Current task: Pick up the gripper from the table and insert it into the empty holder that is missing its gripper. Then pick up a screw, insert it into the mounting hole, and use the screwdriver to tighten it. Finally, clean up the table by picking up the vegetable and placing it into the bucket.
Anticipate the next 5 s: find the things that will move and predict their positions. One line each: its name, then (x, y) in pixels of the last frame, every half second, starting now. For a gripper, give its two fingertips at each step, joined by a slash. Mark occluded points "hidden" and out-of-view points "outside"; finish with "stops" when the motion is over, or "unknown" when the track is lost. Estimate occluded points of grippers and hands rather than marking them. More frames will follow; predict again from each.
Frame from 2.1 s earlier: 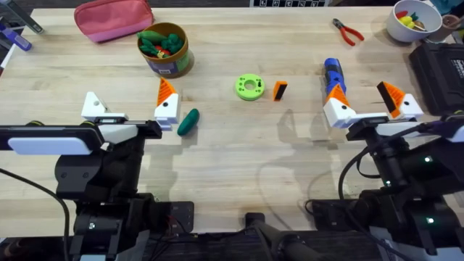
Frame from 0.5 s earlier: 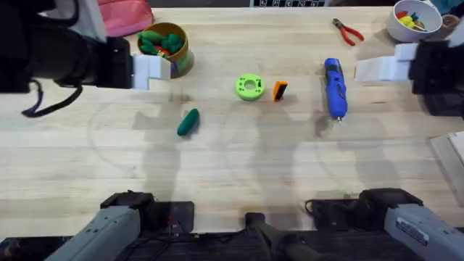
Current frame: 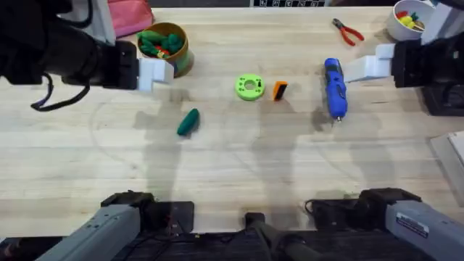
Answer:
left gripper: (107, 72)/(167, 75) (148, 91)/(191, 124) (163, 103)/(201, 134) (169, 108)/(197, 134) (172, 112)/(190, 131) (169, 103)/(190, 122) (153, 74)/(196, 102) (123, 80)/(183, 98) (109, 77)/(173, 84) (104, 68)/(170, 72) (87, 42)/(157, 35)

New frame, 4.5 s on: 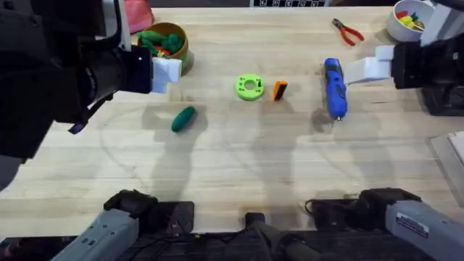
left gripper: (104, 68)/(170, 72) (87, 42)/(157, 35) (73, 33)/(151, 20) (69, 48)/(157, 37) (93, 59)/(175, 57) (117, 69)/(193, 77) (155, 84)/(219, 109) (176, 95)/(231, 132) (182, 98)/(235, 144) (186, 100)/(236, 149) (186, 100)/(236, 148)

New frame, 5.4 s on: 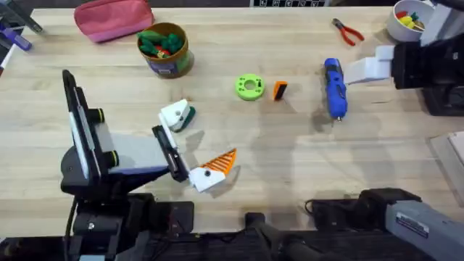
right gripper: (346, 80)/(404, 80) (346, 80)/(404, 80) (346, 80)/(404, 80) (346, 80)/(404, 80) (330, 80)/(385, 80) (304, 80)/(355, 80) (278, 80)/(324, 80) (272, 82)/(313, 82) (270, 84)/(303, 84) (271, 86)/(295, 87) (274, 89)/(288, 90)

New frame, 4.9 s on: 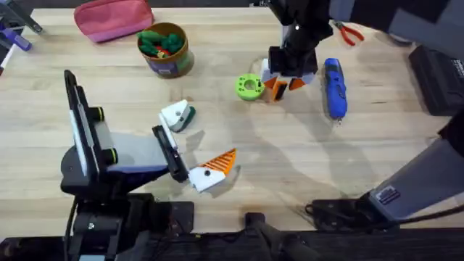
orange gripper finger with black pad: (280, 91) (280, 91) (280, 90) (269, 75) (259, 61) (248, 46) (244, 77) (236, 102) (219, 109) (206, 115) (202, 118)
right gripper: (273, 88)/(289, 90) (278, 90)/(284, 91) (278, 88)/(284, 90) (270, 75)/(276, 79) (262, 61)/(267, 67) (254, 48)/(258, 56) (250, 74)/(254, 83) (244, 97)/(248, 105) (226, 103)/(231, 110) (214, 108)/(220, 115) (210, 110)/(215, 117)

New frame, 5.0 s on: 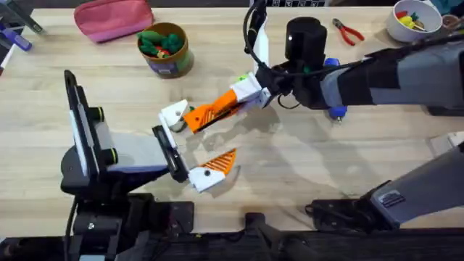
orange gripper finger with black pad: (202, 118) (200, 117) (197, 115) (193, 115) stops
right gripper: (210, 110)/(215, 117) (207, 108)/(213, 115) (204, 107)/(210, 113) (200, 107)/(205, 113) (196, 106)/(203, 113) (193, 107)/(200, 113) (191, 107)/(197, 115) (190, 107)/(197, 115) (190, 107)/(196, 115) (188, 103)/(202, 114) (189, 98)/(206, 111)

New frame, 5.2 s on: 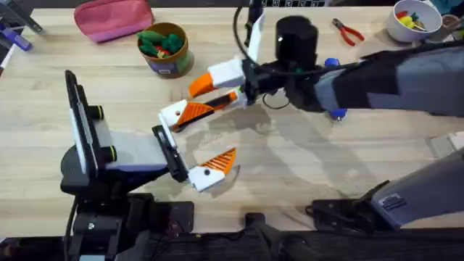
small black screw: hidden hidden (260, 83) (260, 83) (260, 83) (260, 83) (259, 83) (258, 83) (257, 84) (260, 77) (262, 70)
right gripper: (190, 96)/(206, 109) (237, 69)/(255, 86) (262, 69)/(299, 57) (254, 87)/(280, 67) (253, 92)/(271, 79) (252, 92)/(267, 81) (254, 90)/(265, 82) (255, 87)/(261, 83) (256, 86)/(260, 83) (258, 78)/(262, 75) (260, 70)/(264, 67)

